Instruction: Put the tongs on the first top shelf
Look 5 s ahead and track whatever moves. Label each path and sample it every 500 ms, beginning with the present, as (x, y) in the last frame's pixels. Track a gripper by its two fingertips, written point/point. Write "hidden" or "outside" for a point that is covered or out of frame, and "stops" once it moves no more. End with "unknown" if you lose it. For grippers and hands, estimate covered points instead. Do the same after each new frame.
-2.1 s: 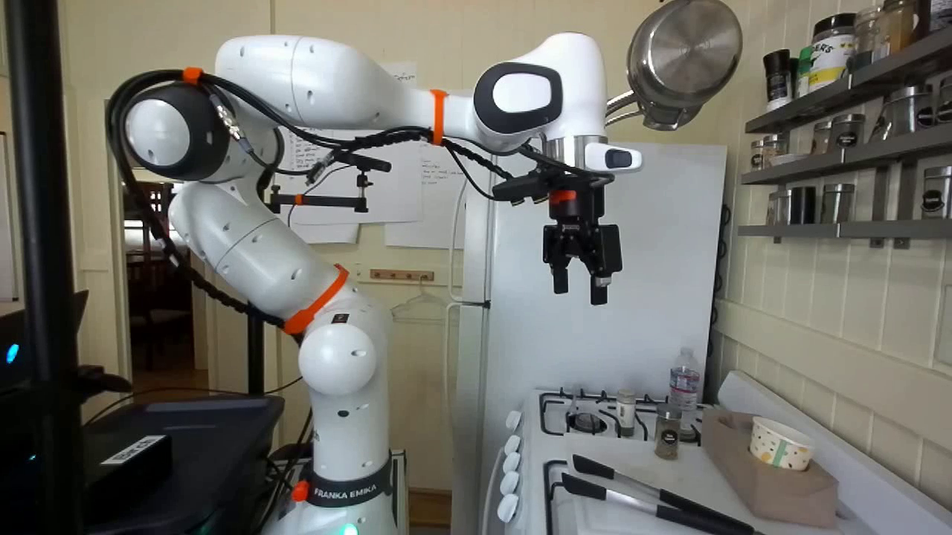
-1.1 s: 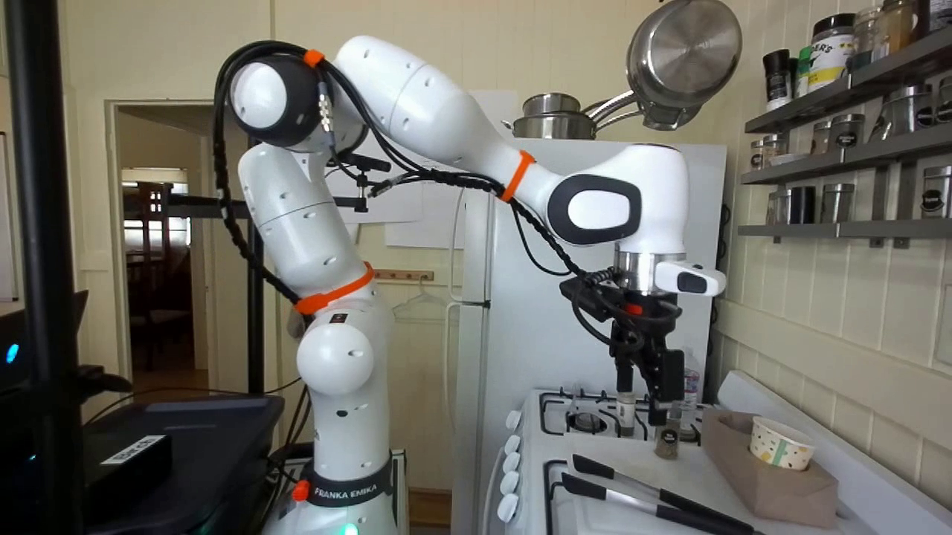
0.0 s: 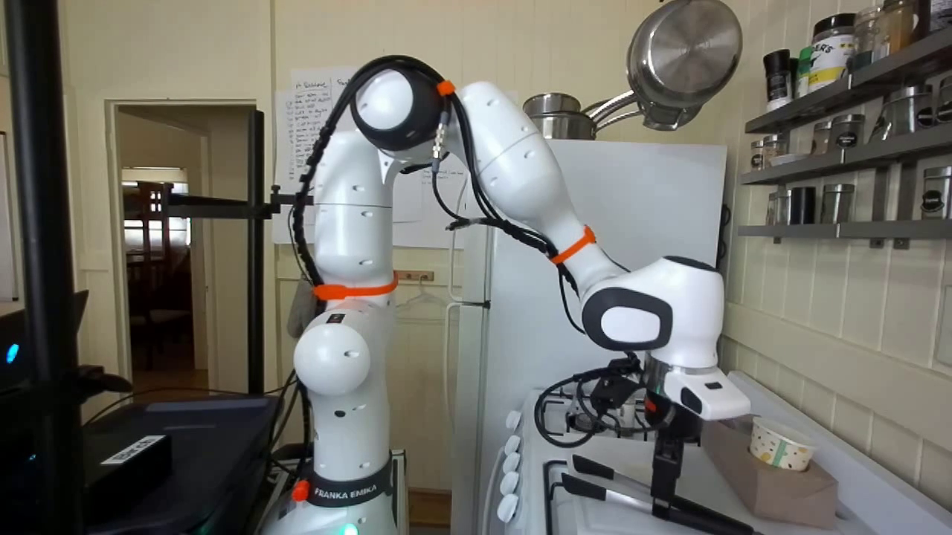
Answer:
black and silver tongs: (663, 504) (663, 504) (663, 504) (663, 504) (663, 504) (663, 504) (663, 504) (663, 504) (663, 504) (672, 498) (684, 467)
gripper: (661, 515)/(666, 477) (652, 530)/(669, 495) (662, 507)/(672, 471) (653, 508)/(659, 471) (639, 533)/(647, 498) (643, 530)/(649, 500) (661, 527)/(662, 502) (669, 520)/(668, 496) (665, 529)/(663, 510) (665, 526)/(664, 522) (684, 486)/(682, 483)

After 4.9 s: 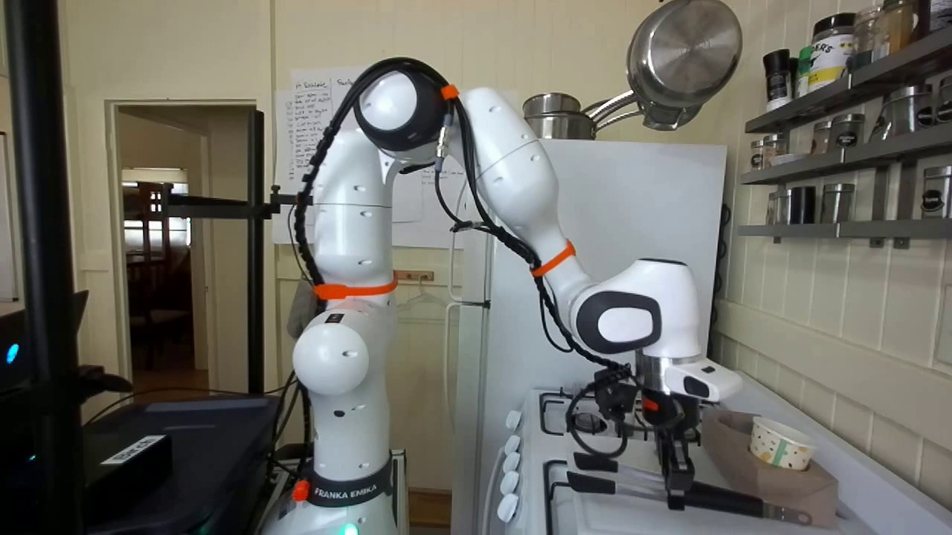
black and silver tongs: (680, 492) (694, 401) (708, 315) (724, 229) (765, 138) (805, 48) (829, 6) (838, 3) hidden (846, 1) (849, 1)
gripper: (676, 508)/(674, 505) (698, 391)/(695, 390) (705, 297)/(702, 297) (740, 223)/(737, 224) (827, 61)/(823, 65) (835, 23)/(831, 28) outside outside outside outside outside

